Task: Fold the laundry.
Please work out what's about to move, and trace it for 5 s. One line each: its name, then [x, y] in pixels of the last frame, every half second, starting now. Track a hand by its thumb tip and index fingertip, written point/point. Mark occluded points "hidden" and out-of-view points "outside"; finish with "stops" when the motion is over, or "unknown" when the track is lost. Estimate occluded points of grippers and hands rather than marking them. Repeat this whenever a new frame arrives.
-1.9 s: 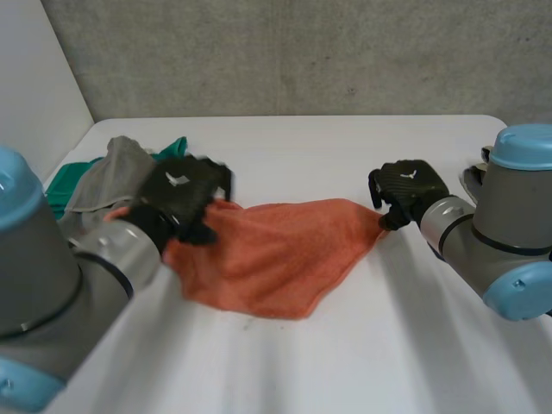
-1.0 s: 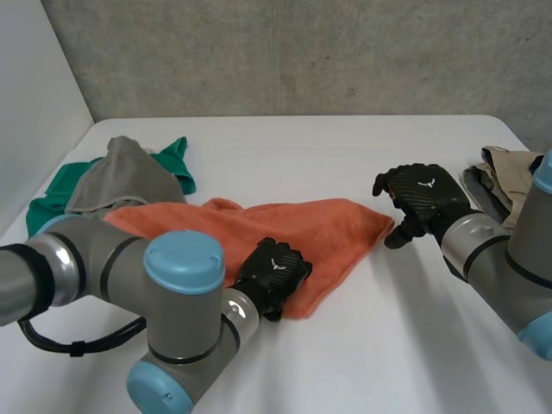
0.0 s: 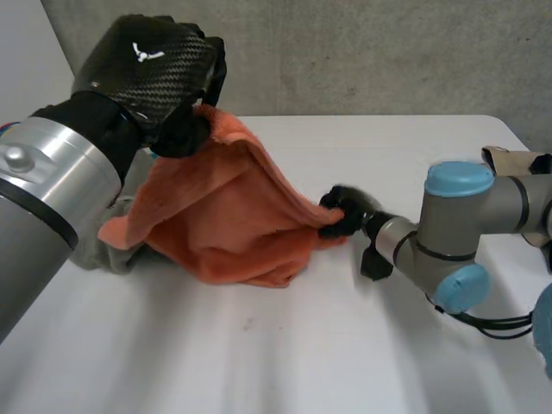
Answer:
orange towel: [228, 212] [317, 219] [339, 271] [349, 274] [334, 260] [328, 191] [323, 121] [314, 93] [296, 205] [298, 205] [300, 210]
left robot hand: [204, 131]/[210, 107] [190, 179]/[197, 155] [210, 273]/[228, 216] [223, 273]/[228, 246] [187, 246]/[193, 220] [169, 185]/[172, 158] [151, 124]/[150, 97] [141, 112]/[140, 83] [163, 257]/[172, 224] [172, 250]/[180, 223] [170, 256]/[179, 233]
right robot hand: [321, 233]/[323, 209] [402, 159]/[385, 138] [382, 262]/[368, 235] [387, 273]/[377, 243] [399, 261]/[372, 196] [425, 197]/[406, 144] [452, 134]/[440, 91] [467, 114]/[459, 82] [443, 237]/[431, 216] [447, 241]/[436, 220] [461, 244]/[449, 224]

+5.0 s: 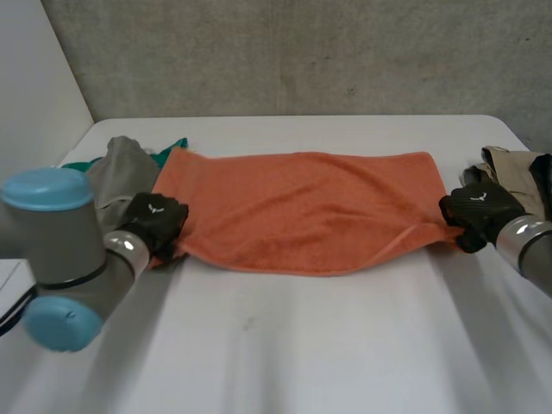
orange towel: [300, 210] [309, 269] [314, 232] [316, 234] [315, 235] [311, 235] [357, 242] [305, 245] [289, 245] stops
left robot hand: [170, 256]/[179, 233] [148, 278]/[178, 245] [177, 210]/[191, 186] [168, 234]/[196, 181] [160, 250]/[192, 180] [152, 252]/[174, 184] [142, 246]/[164, 171] [152, 242]/[181, 166] [258, 268]/[293, 188] [213, 250]/[228, 179] [235, 254]/[257, 171]
right robot hand: [461, 244]/[449, 224] [490, 279]/[461, 253] [450, 212]/[436, 186] [470, 237]/[450, 188] [481, 253]/[460, 200] [477, 256]/[462, 226] [508, 218]/[490, 188] [321, 263]/[279, 216] [342, 294]/[309, 225] [362, 280]/[344, 250] [373, 282]/[354, 252]

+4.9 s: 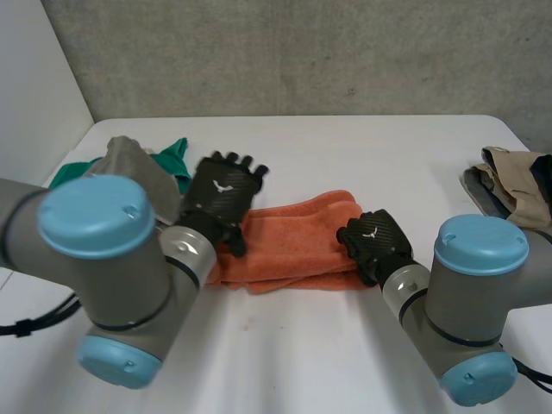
orange towel: [283, 245] [301, 255] [301, 268] [292, 281] [292, 282] [292, 283] [292, 282] [292, 282] [290, 275] [289, 267] [289, 257]
left robot hand: [241, 253]/[265, 169] [213, 261]/[228, 179] [191, 256]/[205, 173] [182, 251]/[198, 166] [202, 282]/[223, 202] [222, 314]/[248, 238] [255, 265]/[298, 172] [304, 267]/[383, 161] [325, 289]/[418, 180] [315, 280]/[407, 169] [310, 277]/[397, 165]
right robot hand: [366, 280]/[347, 251] [403, 287]/[386, 255] [360, 299]/[328, 251] [287, 313]/[238, 243] [307, 314]/[270, 244] [327, 316]/[302, 246] [340, 314]/[305, 233] [323, 339]/[284, 253] [308, 334]/[275, 258] [311, 309]/[279, 240] [309, 299]/[282, 234]

